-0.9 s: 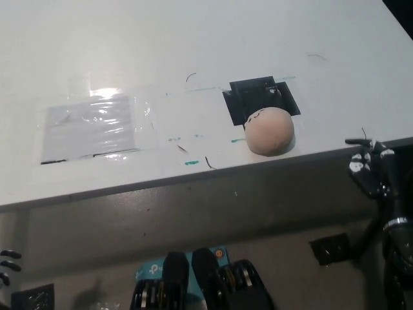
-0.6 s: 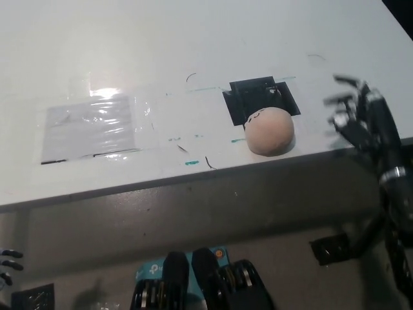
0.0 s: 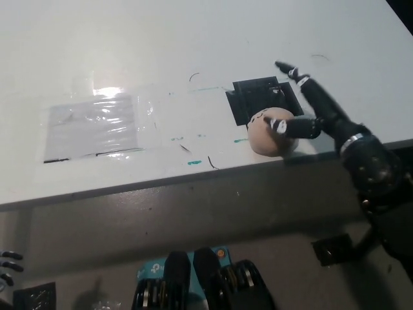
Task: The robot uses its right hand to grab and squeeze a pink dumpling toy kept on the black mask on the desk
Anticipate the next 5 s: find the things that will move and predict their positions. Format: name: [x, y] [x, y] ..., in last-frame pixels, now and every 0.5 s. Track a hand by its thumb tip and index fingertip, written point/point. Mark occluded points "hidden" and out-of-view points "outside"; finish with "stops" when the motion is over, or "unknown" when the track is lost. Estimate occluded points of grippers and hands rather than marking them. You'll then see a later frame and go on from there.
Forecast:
pink dumpling toy: [272, 132] [266, 129] [259, 127] [258, 129] [264, 101] [268, 75] [265, 84] [263, 108] [268, 119] [276, 125] [282, 129]
right robot hand: [265, 119]/[276, 63] [247, 127]/[272, 94] [240, 122]/[265, 96] [238, 119]/[261, 100] [242, 90]/[264, 73] [246, 64]/[266, 48] [243, 74]/[263, 57] [243, 106]/[260, 80] [246, 116]/[254, 73] [241, 114]/[251, 63] [257, 112]/[263, 56]
left robot hand: [3, 284]/[23, 258] [3, 282]/[24, 255] [3, 279]/[23, 253] [4, 280]/[25, 253] [4, 280]/[25, 252] [2, 278]/[23, 250] stops

